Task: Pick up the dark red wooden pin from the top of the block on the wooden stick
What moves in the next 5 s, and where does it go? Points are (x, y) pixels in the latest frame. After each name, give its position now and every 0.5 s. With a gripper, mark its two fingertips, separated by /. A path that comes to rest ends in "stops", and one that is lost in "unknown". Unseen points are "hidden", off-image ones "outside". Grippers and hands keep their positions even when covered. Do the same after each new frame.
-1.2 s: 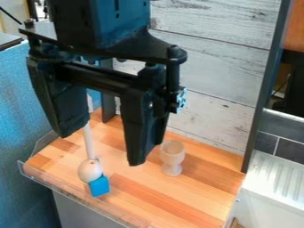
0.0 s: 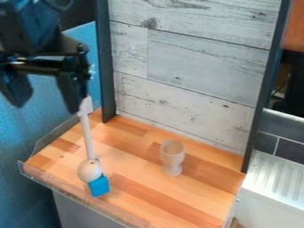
black gripper: (22, 106)/(74, 112) (20, 93)/(69, 96) (19, 81)/(64, 80) (21, 70)/(63, 67) (32, 72)/(72, 69) (41, 74)/(79, 72) (43, 74)/(80, 72) (44, 76)/(81, 74) (47, 79)/(84, 77) (51, 80)/(86, 78) (60, 76)/(86, 75)

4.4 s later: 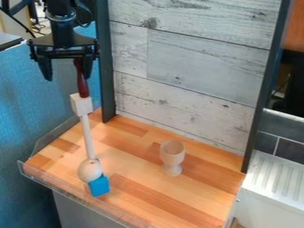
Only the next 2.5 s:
dark red wooden pin: (81, 78) (81, 78) (81, 78) (86, 79) (102, 83) (120, 88)
plain wooden block: (81, 104) (81, 104) (81, 104) (85, 105) (134, 154) (193, 215)
wooden stick: (87, 136) (87, 136) (87, 136) (89, 136) (97, 149) (107, 164)
black gripper: (49, 80)/(86, 79) (58, 77)/(86, 75) (67, 73)/(86, 72) (76, 71)/(91, 71) (91, 76)/(107, 75) (109, 81)/(125, 81)

